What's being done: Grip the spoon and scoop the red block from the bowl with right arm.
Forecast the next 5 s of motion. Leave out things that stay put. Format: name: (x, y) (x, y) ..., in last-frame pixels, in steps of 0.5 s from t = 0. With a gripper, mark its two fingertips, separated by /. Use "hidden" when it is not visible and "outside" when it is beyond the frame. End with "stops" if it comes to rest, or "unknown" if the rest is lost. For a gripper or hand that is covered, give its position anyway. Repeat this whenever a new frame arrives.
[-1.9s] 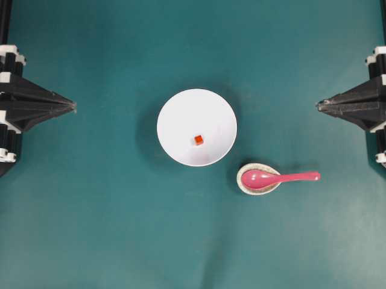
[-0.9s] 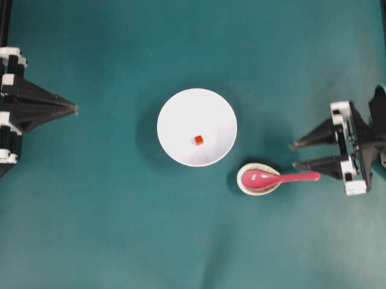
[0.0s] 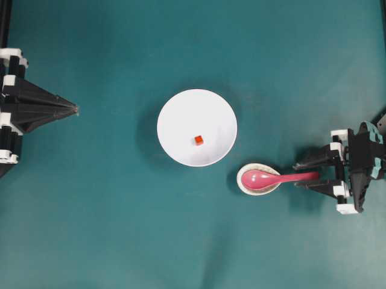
pink spoon: (275, 178) (275, 178) (274, 177) (262, 182) (237, 147) (216, 134) (220, 128) (222, 129) (214, 133) (206, 125) (201, 122)
small red block: (198, 140) (198, 140) (198, 140) (198, 140) (198, 140) hidden (198, 140) (196, 137) (191, 130) (185, 122) (178, 122)
right gripper: (293, 167)/(295, 184) (293, 170)/(294, 182) (293, 172)/(294, 182) (285, 175)/(285, 188) (265, 137)/(263, 149) (241, 121)/(239, 131) (235, 119)/(234, 127) (233, 121)/(232, 129) (223, 125)/(222, 133) (217, 118)/(216, 125) (213, 114)/(212, 122)

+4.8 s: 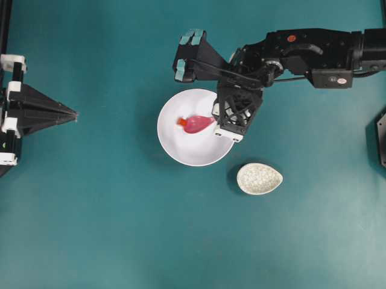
pink spoon: (206, 122) (192, 122) (198, 120) (207, 119) (213, 122) (216, 126) (219, 130) (202, 122) (194, 126) (193, 124) (200, 124)
small red block: (182, 122) (171, 123) (172, 118) (176, 120) (182, 123) (188, 126) (194, 128) (177, 125) (170, 126) (170, 123) (177, 122)
right gripper: (218, 114)/(217, 122) (206, 114)/(205, 122) (215, 113)/(214, 121) (228, 113)/(226, 121) (232, 116)/(230, 124) (230, 120)/(228, 128) (228, 124)/(226, 132) (214, 117)/(212, 125) (207, 120)/(205, 127) (206, 119)/(205, 126) (219, 118)/(216, 127)

